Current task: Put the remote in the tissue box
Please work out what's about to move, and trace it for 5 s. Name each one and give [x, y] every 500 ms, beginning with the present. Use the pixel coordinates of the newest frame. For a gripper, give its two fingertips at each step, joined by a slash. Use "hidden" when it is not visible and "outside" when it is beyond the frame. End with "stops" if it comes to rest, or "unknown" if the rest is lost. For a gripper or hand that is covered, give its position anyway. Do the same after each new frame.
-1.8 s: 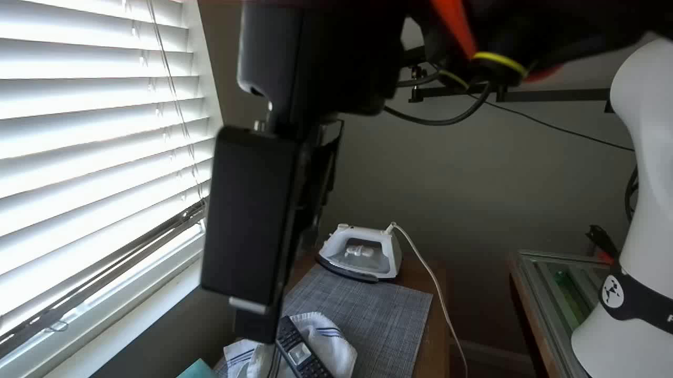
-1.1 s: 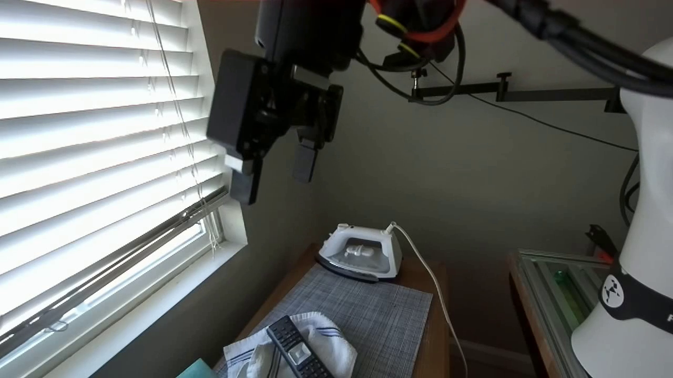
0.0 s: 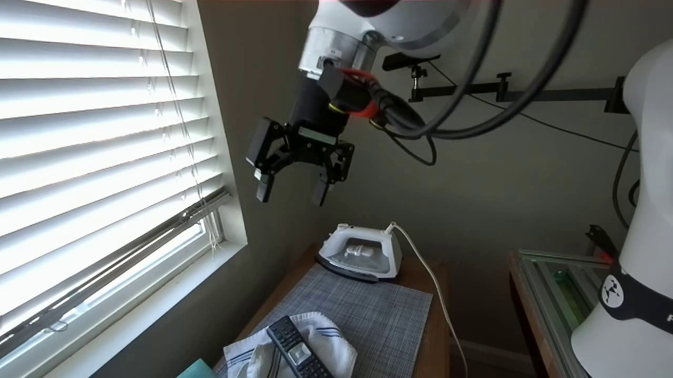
black remote control: [301, 355] [301, 355] [301, 355] [301, 355] [301, 355] [301, 355] [301, 355] [302, 356] [302, 356] [296, 351] [298, 325]
gripper: [315, 204]/[265, 200] [335, 255]/[289, 253] [324, 291]/[277, 297] [325, 294]/[279, 302] [327, 307]/[285, 323] [313, 313]/[276, 337] [301, 318]/[271, 339] [302, 322]/[271, 344] [296, 328]/[275, 344] [285, 321]/[262, 336] [285, 288]/[261, 303]

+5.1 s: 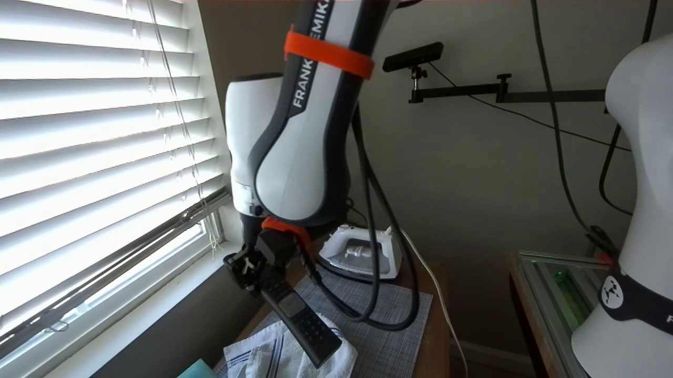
black remote control: [299, 317] [247, 330] [196, 342] [161, 359] [166, 341] [172, 322] [161, 314] [171, 328] [160, 329] [136, 362] [155, 351]
gripper: [280, 278]/[257, 293] [227, 246]/[197, 260] [179, 257]/[138, 270] [161, 284]/[112, 303] [168, 259]/[122, 278] [166, 267]/[122, 289] [145, 251]/[101, 271] [151, 271]/[109, 293] [145, 275]/[105, 296] [104, 308]/[58, 337] [124, 298]/[85, 323]

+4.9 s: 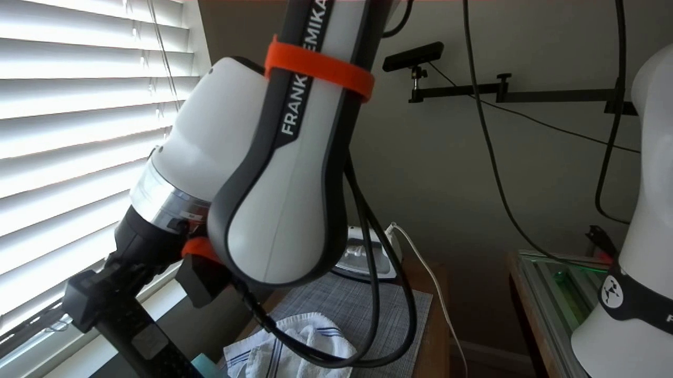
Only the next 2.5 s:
black remote control: [155, 351] [155, 357] [166, 364] [178, 372] hidden hidden
teal tissue box: [199, 373] [203, 371] [205, 369] [208, 368] [214, 368] [222, 369]
gripper: [124, 299]/[85, 324] [122, 305]/[85, 331] [146, 328]/[115, 355] [156, 344]/[126, 374] [162, 349]/outside [189, 357]/outside

